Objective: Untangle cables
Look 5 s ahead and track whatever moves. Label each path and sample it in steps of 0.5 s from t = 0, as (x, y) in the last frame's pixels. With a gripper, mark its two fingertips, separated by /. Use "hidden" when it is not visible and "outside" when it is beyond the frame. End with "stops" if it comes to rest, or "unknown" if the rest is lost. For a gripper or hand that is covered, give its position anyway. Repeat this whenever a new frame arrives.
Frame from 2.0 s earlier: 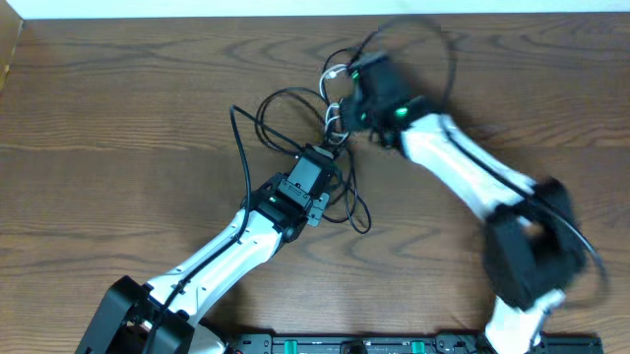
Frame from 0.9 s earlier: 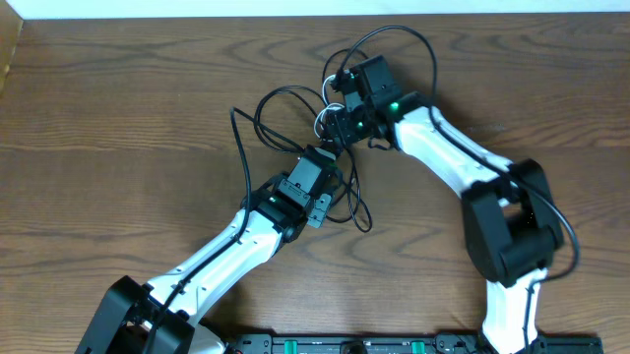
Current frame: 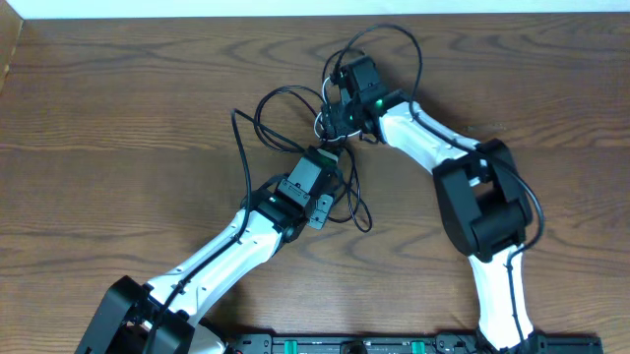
white cable: (342, 108) (344, 112) (344, 120) (329, 123) (323, 125) (326, 115) (341, 88) (374, 81) (376, 94) (346, 123) (411, 105)
long black cable: (319, 140) (323, 144) (330, 151) stops
short black cable: (323, 157) (326, 162) (331, 168) stops
robot's left gripper: (299, 188)/(324, 199) (299, 188)/(324, 199) (300, 187)/(324, 198) (302, 186)/(326, 197) (305, 189)/(331, 201) (296, 187)/(322, 197) (297, 181)/(325, 190) (299, 175)/(327, 185) (299, 176)/(327, 185) (296, 182)/(324, 190) (296, 182)/(324, 191)
robot's right gripper: (325, 120)/(354, 112) (342, 126)/(342, 126) (359, 61)/(359, 61) (373, 67)/(380, 64) (338, 138)/(369, 125) (342, 144)/(342, 144) (347, 35)/(347, 35) (419, 4)/(419, 4) (410, 14)/(410, 14) (319, 73)/(319, 73) outside

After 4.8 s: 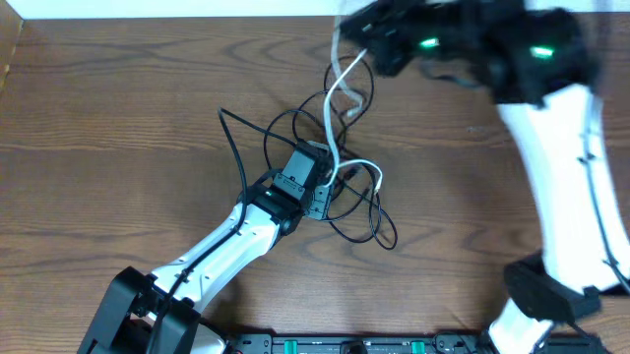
white cable: (348, 108) (504, 101) (588, 107) (618, 118) (620, 118) (622, 117) (623, 119) (624, 123) (624, 128) stops
robot's left gripper: (296, 182)/(324, 191) (296, 182)/(324, 191) (296, 182)/(324, 190) (296, 182)/(324, 190) (296, 182)/(324, 191) (296, 182)/(325, 191) (298, 183)/(326, 192) (301, 176)/(329, 185) (268, 163)/(297, 166) (242, 185)/(270, 182) (240, 185)/(264, 184)
robot's right gripper: (356, 20)/(356, 20) outside outside outside outside outside outside (602, 77)/(620, 112) (426, 91)/(463, 94) (358, 151)/(394, 132) (341, 167)/(374, 149)

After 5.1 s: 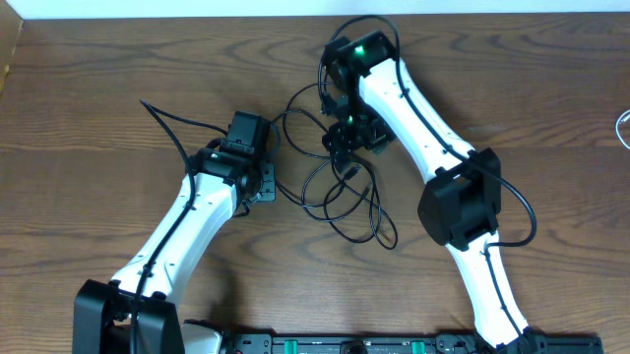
long black cable: (333, 153) (333, 153) (341, 134) (375, 107) (405, 106) (404, 118) (404, 122) (401, 133) (379, 140) (349, 146) (340, 157)
short black cable: (331, 171) (331, 171) (339, 150) (379, 117) (409, 115) (406, 127) (406, 133) (401, 157) (380, 175) (365, 176) (363, 177)
robot's left gripper: (240, 186)/(264, 185) (240, 185)/(264, 185) (241, 185)/(264, 185) (282, 167)/(304, 168) (351, 158)/(371, 169) (357, 142)/(377, 154) (364, 119)/(367, 120) (338, 125)/(339, 126) (233, 113)/(235, 114) (157, 134)/(159, 135) (157, 160)/(158, 160)
robot's right gripper: (341, 171)/(374, 155) (353, 185)/(379, 175) (366, 165)/(366, 165) (441, 44)/(441, 44) (414, 59)/(414, 59) (410, 67)/(410, 67) (412, 76)/(412, 76) (438, 61)/(506, 47) (419, 73)/(478, 62) (400, 85)/(453, 72) (377, 113)/(422, 111)

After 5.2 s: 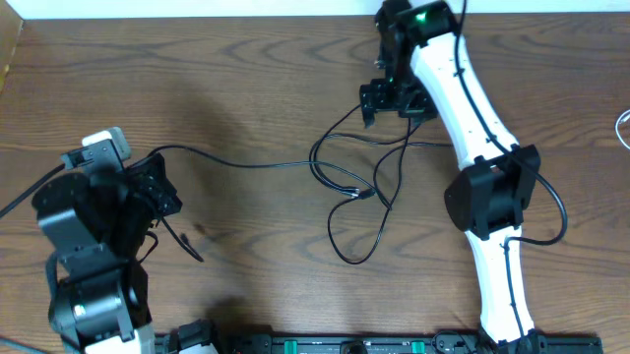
long black cable: (340, 162) (341, 166) (343, 167) (343, 167) (342, 163) (341, 153) (345, 135) (349, 122) (360, 118) stops
short black cable: (362, 179) (362, 180) (361, 180) (360, 180) (371, 174) (402, 161) (422, 129) (379, 116) stops
robot's left gripper: (158, 157)/(159, 157) (182, 158)/(184, 158) (192, 161)/(193, 161) (193, 163)/(194, 163) (193, 163)/(194, 163) (193, 164)/(195, 164) (195, 165)/(196, 165) (192, 171)/(194, 170) (218, 144)/(220, 144) (223, 137)/(226, 138) (223, 136)/(225, 138)
robot's right gripper: (367, 125)/(410, 124) (379, 143)/(419, 127) (372, 149)/(410, 134) (368, 145)/(410, 152) (378, 152)/(379, 153) (421, 131)/(421, 131) (492, 1)/(492, 1) outside (415, 87)/(461, 82) (374, 131)/(419, 111) (361, 157)/(397, 130)

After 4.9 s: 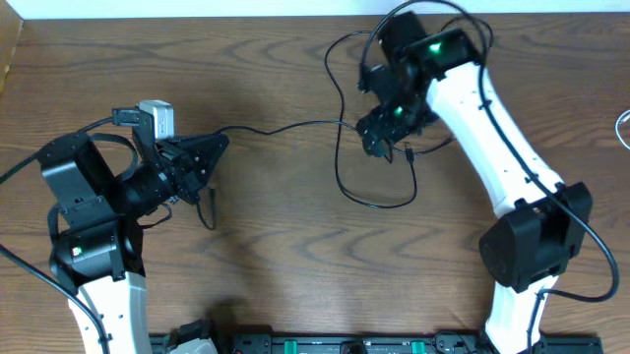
long black cable: (360, 118) (362, 116) (380, 103) (425, 81) (451, 73) (434, 83) (415, 90) (413, 94) (413, 109) (413, 118) (413, 118)
robot's left gripper: (223, 136)/(225, 137) (223, 137)/(225, 138) (216, 145)/(234, 150) (207, 160)/(228, 161) (224, 161)/(244, 164) (265, 160)/(278, 166) (297, 150)/(308, 153) (324, 132)/(334, 135) (320, 116)/(342, 122) (322, 123)/(343, 126) (341, 121)/(356, 124)
robot's right gripper: (366, 151)/(405, 125) (358, 155)/(371, 143) (399, 96)/(399, 96) (552, 5)/(552, 5) (543, 39)/(543, 39) (473, 77)/(473, 77) (440, 90)/(440, 90) (444, 99)/(444, 99) (431, 106)/(458, 103) (428, 108)/(457, 105) (425, 111)/(455, 109)

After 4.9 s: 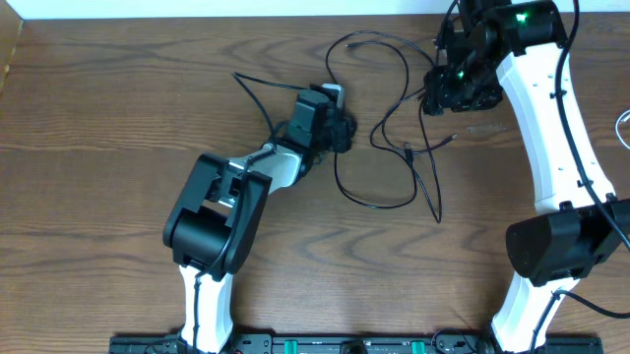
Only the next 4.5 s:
short black cable: (376, 118) (345, 122) (313, 125) (231, 149) (238, 187) (238, 189) (237, 191) (246, 185) (273, 176) (293, 187)
robot's left gripper: (337, 121)/(356, 124) (333, 124)/(334, 125) (286, 114)/(288, 114) (240, 119)/(242, 120) (226, 137)/(228, 137) (221, 140)/(224, 140) (215, 145)/(217, 146) (213, 147)/(228, 148) (224, 149)/(253, 152) (228, 148)/(257, 151)
robot's right gripper: (425, 110)/(455, 107) (427, 112)/(453, 110) (426, 107)/(452, 104) (425, 103)/(452, 100) (438, 85)/(469, 85) (447, 106)/(487, 113) (449, 124)/(493, 134) (409, 113)/(451, 115) (381, 117)/(421, 117) (379, 101)/(414, 106)

